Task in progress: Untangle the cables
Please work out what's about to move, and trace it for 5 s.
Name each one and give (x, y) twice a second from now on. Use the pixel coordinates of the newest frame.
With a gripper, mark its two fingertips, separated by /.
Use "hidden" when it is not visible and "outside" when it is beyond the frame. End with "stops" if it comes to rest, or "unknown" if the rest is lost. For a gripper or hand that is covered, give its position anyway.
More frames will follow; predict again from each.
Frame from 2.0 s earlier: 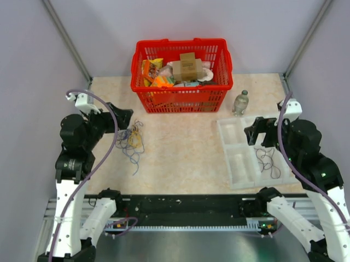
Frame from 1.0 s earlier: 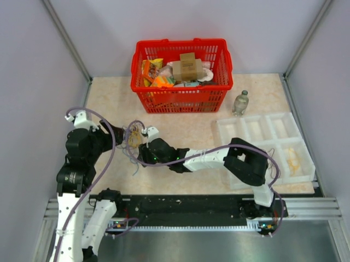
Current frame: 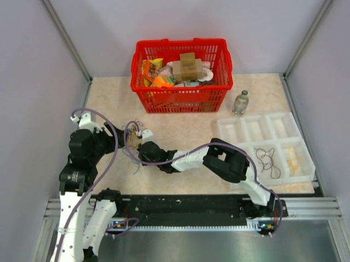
blue cable: (131, 152) (142, 152) (149, 151) (169, 140) (191, 120) (183, 88) (172, 69) (170, 78) (174, 70) (174, 57) (216, 92)
yellow cable: (135, 139) (139, 145) (139, 145) (138, 141) (141, 141) (147, 143) (153, 148) (161, 162) stops
purple cable: (129, 136) (135, 140) (135, 141) (138, 140) (148, 140) (157, 134) (166, 137) (180, 153) (177, 148) (172, 150) (172, 150)
white cable: (130, 138) (135, 142) (135, 142) (139, 141) (149, 140) (158, 135) (167, 138) (181, 154) (177, 149) (172, 149) (172, 149)
white cable: (131, 139) (136, 143) (136, 143) (139, 141) (150, 140) (159, 135) (168, 139) (182, 155) (178, 150) (173, 150) (172, 150)
robot's left gripper: (114, 137)/(127, 132) (129, 149)/(142, 140) (132, 146)/(143, 135) (132, 136)/(132, 136) (135, 136)/(135, 136) (143, 142)/(143, 142) (147, 140)/(148, 139) (149, 138)/(158, 136) (172, 147)/(180, 150) (174, 147)/(174, 147) (162, 144)/(165, 144)
robot's right gripper: (139, 156)/(139, 156) (153, 153)/(153, 153) (163, 155)/(163, 155) (187, 140)/(187, 140) (215, 118)/(215, 117) (200, 76)/(200, 76) (190, 38)/(190, 37) (174, 61)/(174, 61) (185, 53)/(186, 53) (199, 37)/(199, 36) (237, 60)/(238, 60)

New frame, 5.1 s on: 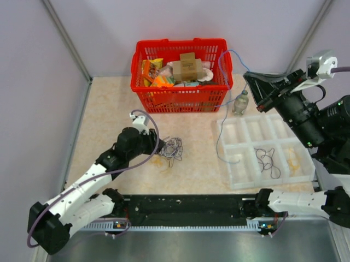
blue cable: (227, 101) (282, 116) (266, 109) (248, 102) (242, 96) (237, 107) (232, 121) (231, 127) (231, 133) (231, 134) hidden
robot's left gripper: (158, 142)/(164, 143) (158, 142)/(166, 144) (158, 142)/(166, 144) (158, 142)/(166, 144) (159, 143)/(166, 145) (158, 144)/(166, 146) (159, 144)/(166, 146) (160, 146)/(168, 149) (159, 145)/(166, 147) (156, 146)/(167, 147) (159, 149)/(169, 149)
robot's right gripper: (247, 72)/(248, 72) (295, 97)/(295, 97) (253, 85)/(253, 85) (251, 77)/(252, 77) (255, 77)/(256, 77) (252, 83)/(252, 83) (239, 111)/(239, 111) (236, 119)/(236, 119) (230, 134)/(230, 134) (226, 134)/(240, 135) (193, 136)/(205, 133)

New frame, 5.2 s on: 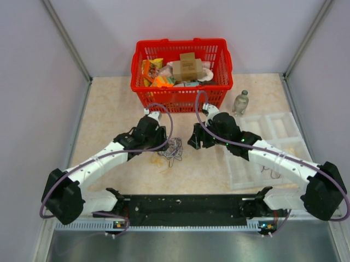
yellow cable: (161, 163) (161, 163) (160, 164) (160, 165) (157, 169) (155, 172) stops
purple cable: (172, 150) (172, 150) (169, 152) (167, 154) (166, 160) (166, 164) stops
white cable: (172, 149) (172, 149) (168, 147) (164, 146) (158, 124) (154, 110) (153, 108) (152, 109) (152, 113) (169, 86) (242, 91)
white cable: (172, 150) (172, 150) (170, 153) (168, 156) (167, 162) (167, 165) stops
robot's left gripper: (160, 146)/(168, 146) (165, 139)/(169, 139) (167, 140)/(169, 141) (168, 132)/(168, 132) (144, 108)/(144, 108) (147, 102)/(147, 102) (144, 100)/(144, 100) (142, 99)/(142, 99) (137, 103)/(142, 103) (132, 135)/(146, 132) (144, 141)/(156, 139)
robot's right gripper: (188, 142)/(198, 138) (191, 143)/(200, 140) (192, 144)/(201, 140) (188, 146)/(199, 141) (175, 130)/(183, 115) (151, 135)/(163, 118) (154, 115)/(162, 109) (146, 120)/(156, 110) (151, 107)/(151, 107) (167, 71)/(168, 71) (250, 80)/(251, 79)

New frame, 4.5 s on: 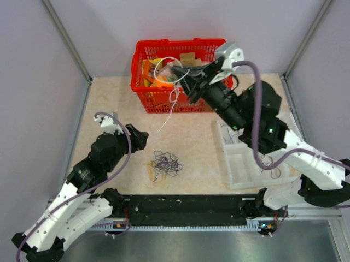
white cable: (171, 85) (247, 92) (244, 116) (248, 145) (246, 159) (242, 165) stops
robot's left gripper: (133, 136)/(147, 134) (144, 140)/(157, 139) (148, 137)/(161, 137) (146, 137)/(158, 136) (150, 137)/(161, 136) (150, 137)/(161, 136) (150, 137)/(161, 136) (151, 137)/(162, 136) (151, 137)/(161, 136) (152, 145)/(164, 143) (154, 159)/(164, 157)
robot's right gripper: (172, 67)/(172, 67) (255, 84)/(256, 84) (248, 117)/(248, 117) (252, 135)/(252, 135) (252, 158)/(252, 158) (240, 160)/(242, 160) (233, 149)/(248, 153) (227, 157)/(233, 157) (231, 157)/(231, 157) (233, 158)/(240, 159) (186, 162)/(195, 157)

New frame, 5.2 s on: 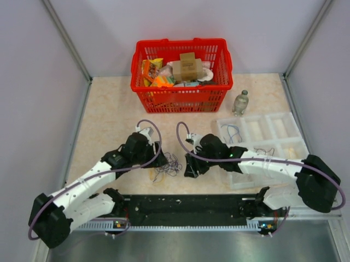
purple cable: (166, 164) (167, 165) (167, 165) (165, 161) (146, 149) (150, 147) (168, 148) (178, 151) (189, 160) (191, 176) (191, 177)
white cable: (167, 165) (168, 166) (169, 166) (170, 162) (184, 140) (223, 120) (282, 99) (244, 89) (187, 99) (185, 107) (191, 117)
robot's left gripper: (157, 163)/(167, 162) (162, 165)/(166, 165) (165, 164)/(165, 164) (157, 156)/(157, 156) (121, 141)/(121, 141) (113, 143)/(113, 143) (108, 146)/(108, 146) (126, 142)/(128, 141) (159, 144)/(169, 147) (175, 146)/(185, 147) (145, 158)/(161, 155)
robot's right gripper: (184, 175)/(191, 170) (177, 175)/(181, 171) (180, 172)/(185, 167) (182, 160)/(182, 159) (220, 127)/(221, 127) (253, 94)/(253, 94) (327, 81)/(327, 81) (241, 68)/(241, 68) (194, 88)/(195, 88) (195, 100)/(195, 100) (198, 112)/(198, 111)

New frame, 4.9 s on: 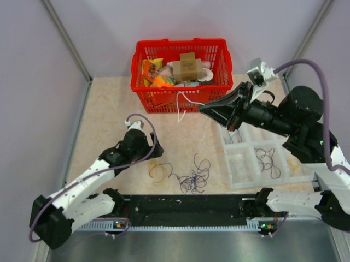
yellow cable: (157, 172) (157, 172) (141, 155) (117, 131) (128, 127) (154, 133) (165, 134) (166, 130) (200, 122) (268, 141) (288, 156)
white cable: (191, 111) (189, 155) (182, 149) (174, 146) (173, 152) (174, 161) (175, 165) stops
robot's left gripper: (145, 154)/(162, 150) (149, 165)/(158, 163) (146, 151)/(146, 151) (106, 126)/(106, 126) (132, 116)/(132, 116) (158, 130)/(158, 130) (161, 133)/(161, 133) (161, 133)/(161, 133) (144, 135)/(152, 135) (141, 135)/(151, 136) (148, 137)/(157, 139)
robot's right gripper: (198, 107)/(198, 106) (194, 141)/(194, 141) (191, 131)/(191, 131) (177, 117)/(177, 117) (179, 142)/(192, 131) (167, 142)/(179, 129) (162, 145)/(170, 136) (163, 142)/(164, 141) (190, 134)/(190, 134) (274, 133)/(275, 133) (291, 149)/(291, 149)

